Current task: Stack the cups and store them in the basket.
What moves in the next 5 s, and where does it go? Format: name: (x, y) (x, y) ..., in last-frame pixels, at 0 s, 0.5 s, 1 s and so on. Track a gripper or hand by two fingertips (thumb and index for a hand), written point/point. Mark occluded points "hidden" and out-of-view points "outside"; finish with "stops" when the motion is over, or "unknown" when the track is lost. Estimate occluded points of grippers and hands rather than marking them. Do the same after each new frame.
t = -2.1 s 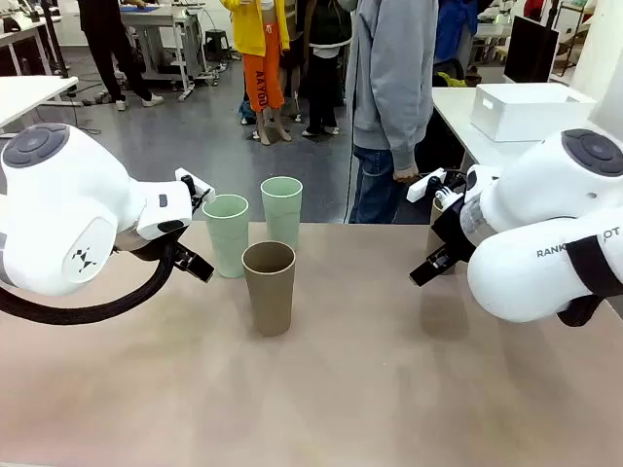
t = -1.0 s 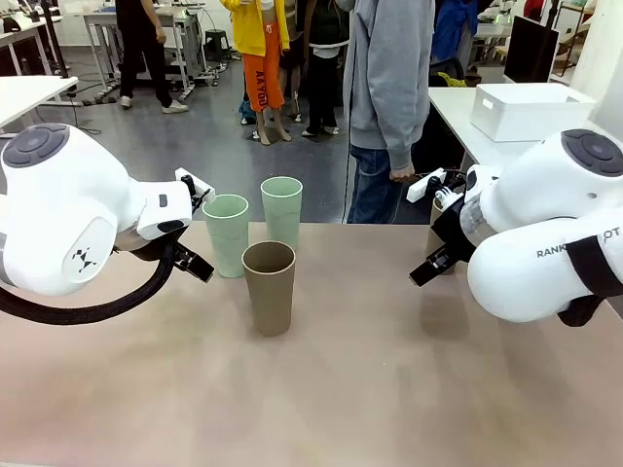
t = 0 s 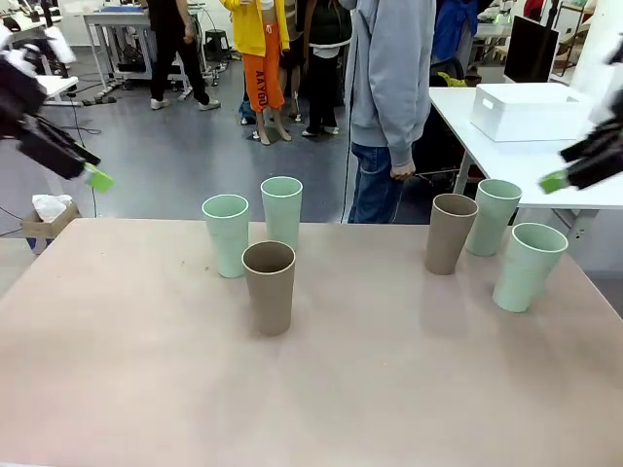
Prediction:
hand on the left: outside outside outside outside outside outside (330, 179)/(324, 183) (267, 195)/(261, 198) (260, 197)/(254, 201) (257, 206)/(252, 209) (255, 216)/(250, 218)
hand on the right: (392, 175)/(398, 179) (393, 175)/(399, 179) (393, 175)/(399, 179) (387, 174)/(393, 178) (381, 172)/(387, 176) (379, 170)/(385, 174) (394, 161)/(399, 165) (372, 182)/(377, 187) (365, 195)/(370, 199) (366, 199)/(371, 203) (369, 201)/(373, 204)
robot's left gripper: (107, 186)/(98, 165) (52, 194)/(65, 170) (58, 205)/(71, 183) stops
robot's right gripper: (561, 162)/(542, 188) outside/(618, 205) (614, 181)/(609, 206) stops

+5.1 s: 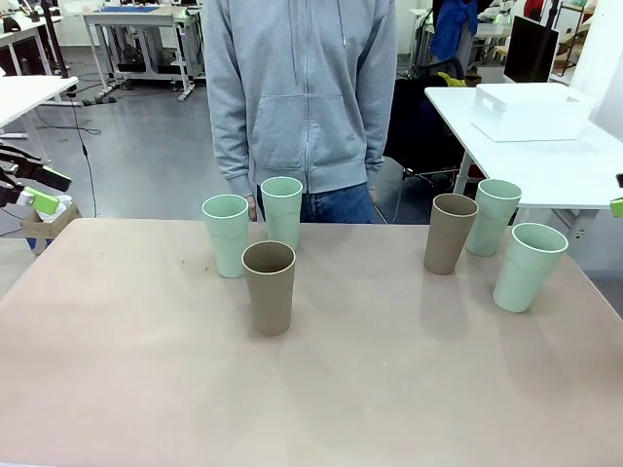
hand on the left: (255, 218)/(250, 220) (254, 213)/(248, 215) (258, 205)/(253, 208) stops
robot's left gripper: (55, 207)/(68, 185) (55, 207)/(68, 185) (55, 207)/(68, 185) (87, 200)/(104, 185) (120, 212)/(142, 196) (146, 238)/(168, 216) (143, 238)/(165, 217) (164, 254)/(183, 225) (180, 257)/(198, 227) (188, 248)/(204, 218) (201, 252)/(211, 224)
robot's right gripper: (616, 184)/(610, 208) (616, 185)/(610, 209) (616, 185)/(610, 209) (619, 166)/outside (609, 203)/outside (592, 243)/(611, 258) (593, 238)/(613, 255) (562, 250)/(579, 275) (544, 258)/(562, 282) (537, 260)/(553, 283) (537, 260)/(553, 283)

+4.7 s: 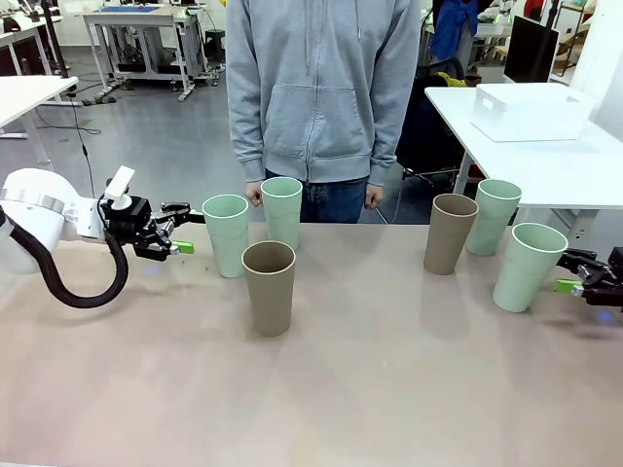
robot's left gripper: (194, 249)/(207, 220) (204, 251)/(214, 224) (208, 250)/(217, 224) (215, 251)/(223, 226) (225, 251)/(234, 226) (234, 251)/(243, 227) (235, 253)/(243, 229) (235, 254)/(243, 231) (235, 254)/(243, 232) (235, 254)/(243, 232) (241, 250)/(246, 236)
robot's right gripper: (537, 260)/(553, 283) (536, 261)/(552, 284) (526, 264)/(541, 287) (521, 260)/(534, 283) (517, 262)/(531, 284) (511, 264)/(525, 286) (507, 265)/(521, 287) (506, 265)/(521, 286) (502, 266)/(517, 286) (500, 266)/(514, 287) (494, 270)/(503, 282)

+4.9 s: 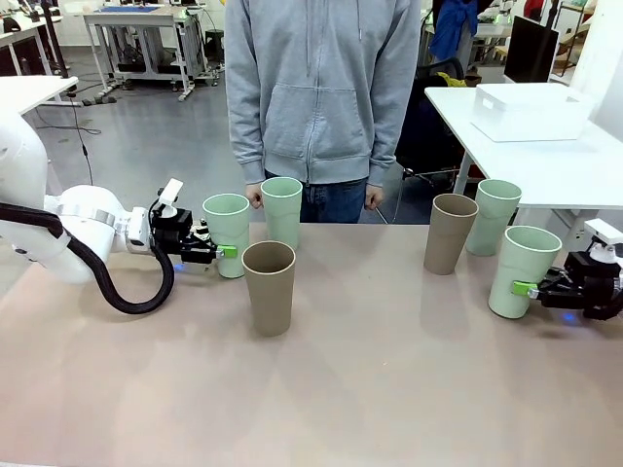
green cup: (229, 234) (229, 234) (229, 234) (210, 214) (174, 220) (139, 236) (146, 248) (152, 259) stops
green cup: (523, 270) (522, 270) (522, 270) (523, 249) (515, 247) (506, 252) (509, 246) stops
hand on the right: (366, 204)/(371, 208) (366, 205)/(371, 209) (366, 205)/(371, 209) (367, 205)/(372, 209) (367, 205)/(372, 209) (368, 205)/(373, 209) (366, 206)/(371, 210) (365, 206)/(370, 210) (364, 206)/(369, 210) (364, 205)/(369, 209) (386, 209)/(391, 215)
robot's left gripper: (240, 251)/(246, 235) (238, 252)/(245, 234) (238, 252)/(245, 234) (222, 232)/(232, 213) (175, 223)/(189, 203) (152, 259)/(170, 232) (159, 276)/(177, 246) (165, 285)/(180, 255) stops
robot's right gripper: (495, 269)/(505, 283) (494, 268)/(507, 285) (494, 268)/(507, 285) (495, 244)/(508, 264) (480, 241)/(491, 268) (474, 247)/(485, 275) stops

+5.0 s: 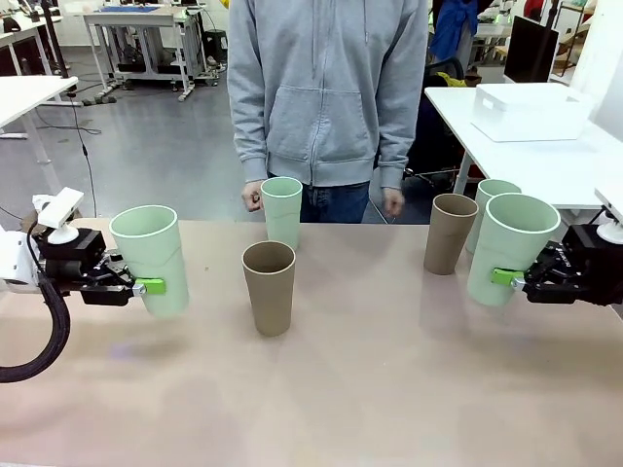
green cup: (282, 214) (282, 214) (250, 161) (217, 108) (184, 55) (157, 140) (142, 204) (145, 232) stops
brown cup: (270, 287) (270, 287) (270, 287) (270, 287) (270, 287) (270, 287) (270, 287) (270, 287) (269, 285) (269, 283) (282, 233)
brown cup: (449, 233) (449, 233) (449, 233) (449, 233) (449, 233) (449, 233) (449, 233) (448, 233) (447, 232) (446, 231) (439, 157)
green cup: (492, 217) (492, 217) (508, 159) (525, 101) (542, 43) (535, 127) (528, 190) (520, 215) stops
hand on the left: (261, 205)/(255, 209) (291, 160)/(255, 161) (267, 119)/(219, 121) (243, 79)/(184, 81) (219, 38)/(148, 41) (193, 107)/(115, 105) (178, 165)/(97, 160) (187, 200)/(117, 198) (234, 220)/(192, 233) (280, 239)/(268, 268) (294, 189)/(282, 214)
hand on the right: (386, 209)/(391, 215) (474, 167)/(534, 161) (486, 114)/(550, 114) (499, 62)/(566, 67) (511, 9)/(582, 19) (499, 91)/(587, 91) (489, 157)/(585, 146) (480, 192)/(565, 174) (455, 201)/(509, 198) (430, 210)/(454, 223) (422, 133)/(458, 132)

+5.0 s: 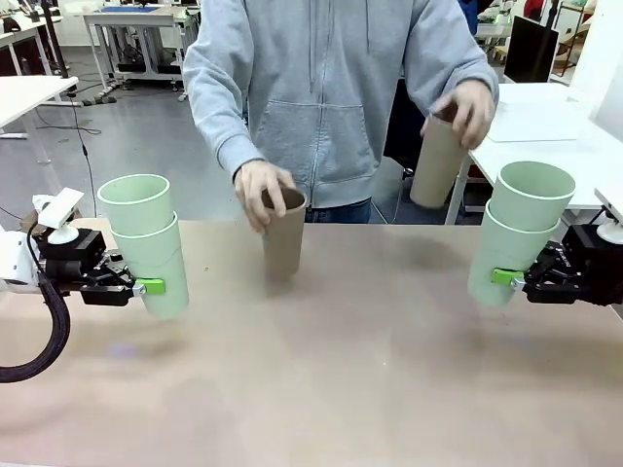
brown cup: (282, 233) (297, 133) (214, 60) (151, 41) (120, 102) (124, 131) (128, 161) (133, 186) (136, 204) stops
brown cup: (439, 157) (460, 54) (509, 47) (542, 67) (555, 125) (547, 148) (538, 171) (533, 187) stops
hand on the left: (294, 189)/(282, 214) (295, 92)/(279, 110) (230, 35)/(183, 41) (182, 19)/(109, 20) (160, 66)/(70, 70) (161, 96)/(72, 93) (163, 125)/(73, 115) (167, 152)/(79, 138) (174, 165)/(88, 156) (223, 172)/(178, 171) (262, 194)/(251, 197)
hand on the right: (422, 133)/(458, 132) (446, 0)/(488, 18) (476, 5)/(542, 7) (499, 33)/(580, 17) (511, 93)/(595, 58) (505, 120)/(587, 97) (499, 146)/(580, 135) (495, 164)/(574, 162) (486, 148)/(585, 153) (444, 166)/(496, 172) (400, 198)/(407, 202)

